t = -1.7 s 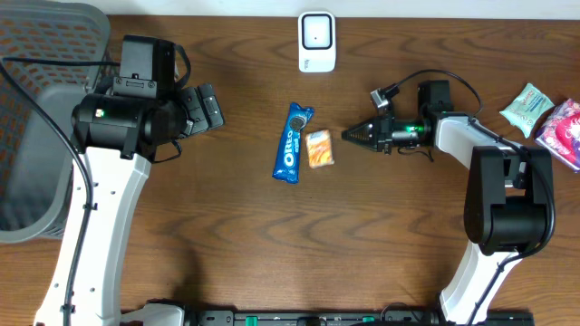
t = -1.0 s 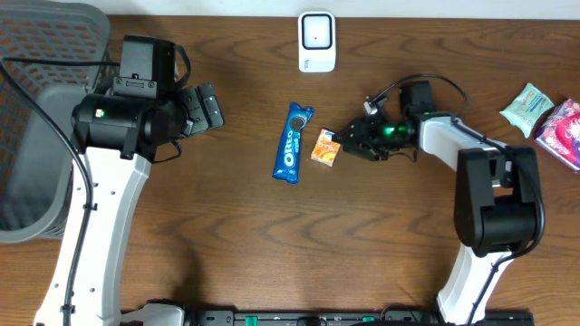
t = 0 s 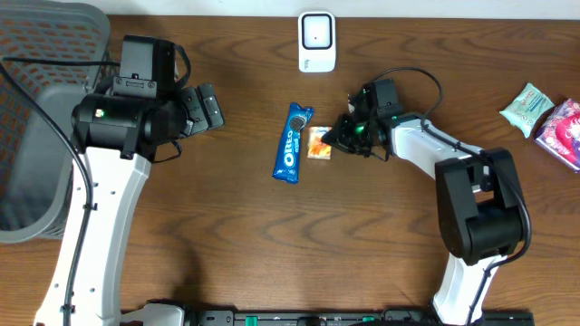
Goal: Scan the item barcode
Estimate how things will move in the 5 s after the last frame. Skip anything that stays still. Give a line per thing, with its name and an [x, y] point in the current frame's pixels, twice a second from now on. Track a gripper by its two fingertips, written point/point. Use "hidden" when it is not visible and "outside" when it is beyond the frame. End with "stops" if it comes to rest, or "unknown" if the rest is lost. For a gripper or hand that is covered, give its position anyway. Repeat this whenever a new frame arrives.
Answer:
small orange packet: [320, 142] [334, 115] [339, 73] [341, 25] hidden hidden hidden hidden [527, 106] stops
robot's right gripper: [323, 139]/[323, 139] [339, 109]/[339, 109] [340, 85]/[340, 85] [357, 18]/[357, 18] [329, 2]/[329, 2] [351, 12]/[351, 12] [509, 53]/[509, 53] [538, 83]/[578, 92] [440, 90]/[472, 100] [322, 110]/[356, 113] [275, 142]/[299, 145]

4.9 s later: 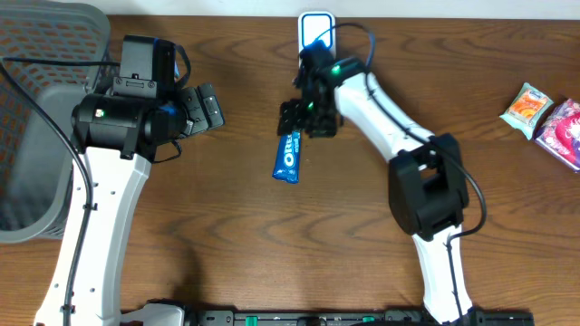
blue Oreo pack: [293, 143] [286, 132] [301, 110] [338, 133] [353, 143] [353, 144] [343, 125] [326, 52] [318, 39] [392, 59] [466, 80]
robot's right gripper: [277, 134]/[304, 137] [282, 148]/[282, 148] [299, 109]/[299, 109] [336, 129]/[336, 129] [358, 151]/[373, 156] [347, 131]/[366, 137] [341, 130]/[341, 130] [326, 36]/[326, 36] [307, 29]/[307, 29] [312, 33]/[312, 33] [461, 29]/[461, 29]

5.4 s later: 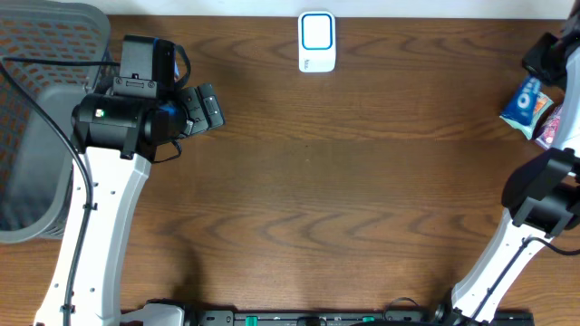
blue Oreo pack: [525, 97] [531, 112] [536, 125] stops
robot's right gripper: [543, 71]/[544, 72] [553, 93]/[574, 108] [565, 78]/outside [476, 153]/[531, 176] [469, 184]/[525, 204] [469, 186]/[526, 205] [469, 187]/[527, 204] [468, 219]/[530, 232] [451, 207]/[513, 205] [427, 182]/[482, 177] [412, 183]/[463, 173]

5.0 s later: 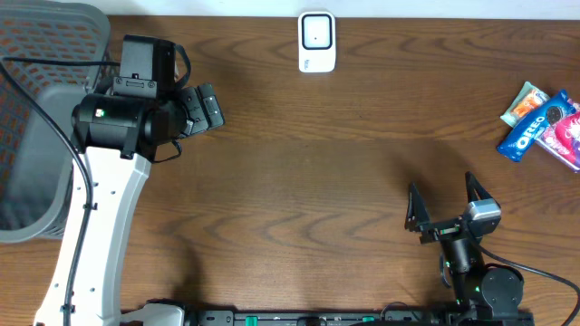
robot's left gripper: [161, 122]/[210, 108] [161, 122]/[210, 108] [161, 122]/[210, 108] [161, 122]/[210, 108] [161, 122]/[210, 108] [160, 125]/[210, 111] [156, 166]/[204, 154] [145, 203]/[191, 190] [137, 192]/[181, 180] [135, 185]/[180, 175] [139, 190]/[185, 182]
robot's right gripper: [412, 183]/[463, 173] [410, 182]/[462, 171] [402, 189]/[450, 181] stops

